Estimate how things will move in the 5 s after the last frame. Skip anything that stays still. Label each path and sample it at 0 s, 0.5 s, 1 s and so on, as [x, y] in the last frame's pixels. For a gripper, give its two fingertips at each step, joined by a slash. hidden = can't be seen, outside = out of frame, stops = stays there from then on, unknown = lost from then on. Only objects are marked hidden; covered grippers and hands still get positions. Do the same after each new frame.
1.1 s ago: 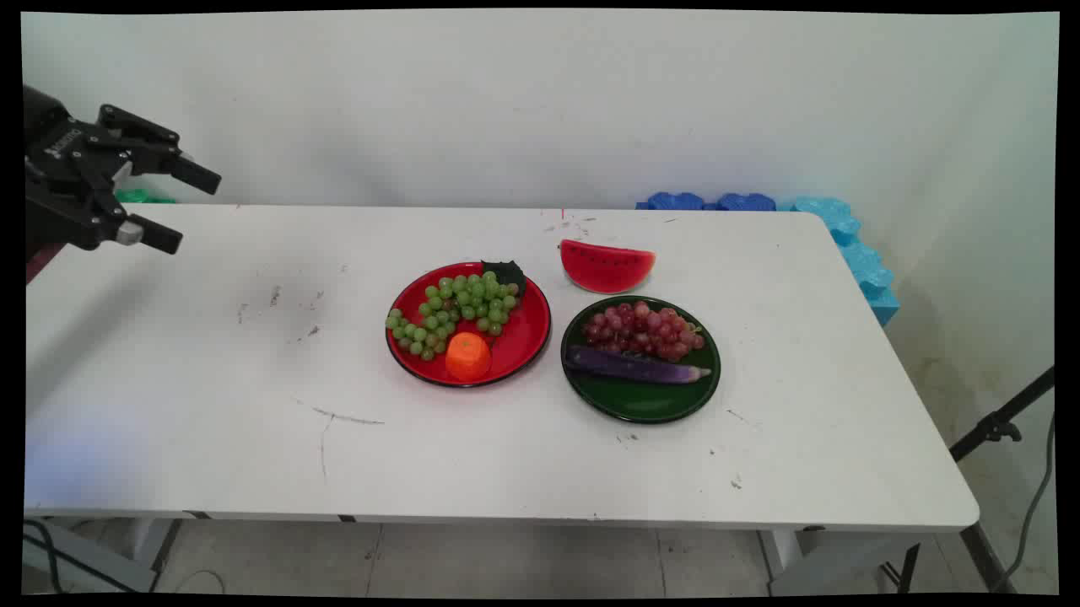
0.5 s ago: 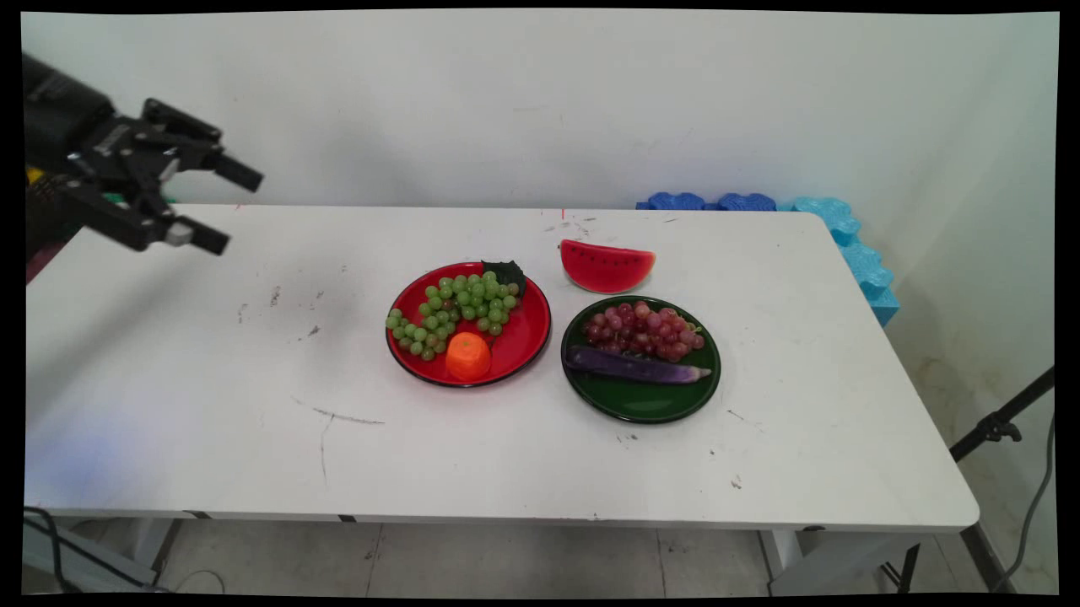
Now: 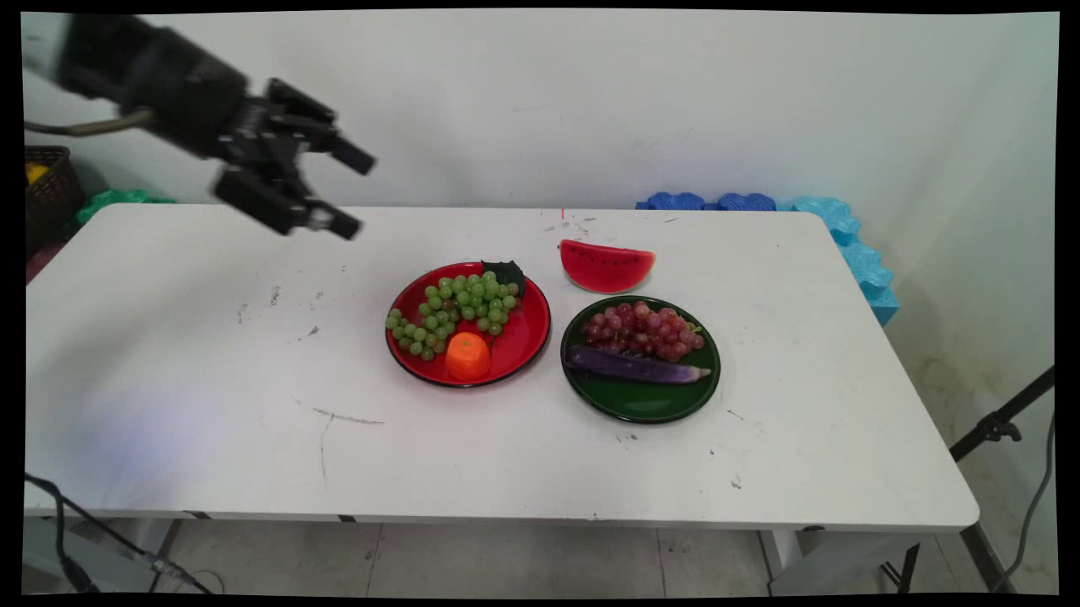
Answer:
purple eggplant: [634, 366] [634, 366] [634, 366] [634, 366] [634, 366] [634, 367] [637, 361] [642, 350] [638, 335] [604, 338] [560, 376]
black robot gripper: [356, 229]/[370, 165] [466, 275]/[466, 211] [564, 319]/[556, 258] [593, 361]/[595, 304] [611, 393]/[607, 337] [617, 394]/[619, 342] [621, 383]/[625, 341] [624, 365]/[628, 337] [617, 344]/[620, 324] [577, 346]/[582, 327] [532, 383]/[539, 364]

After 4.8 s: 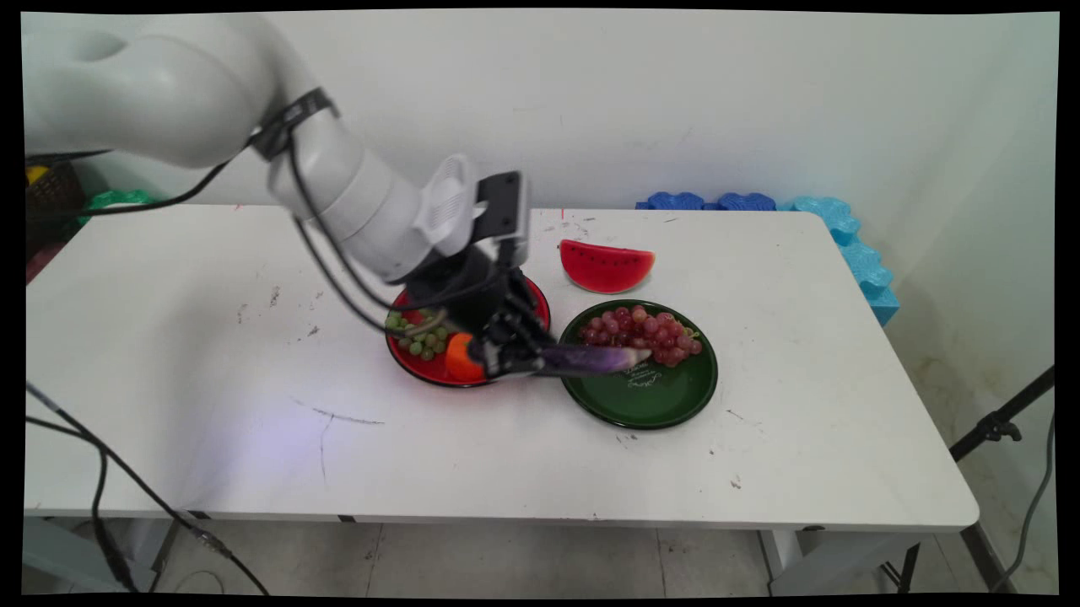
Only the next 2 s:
purple eggplant: [570, 359] [543, 401] [520, 440] [525, 459] [528, 467]
black robot gripper: [542, 366]/[548, 347] [516, 408]/[525, 388] [495, 448]/[506, 426] [500, 465]/[512, 444] [504, 474]/[516, 451]

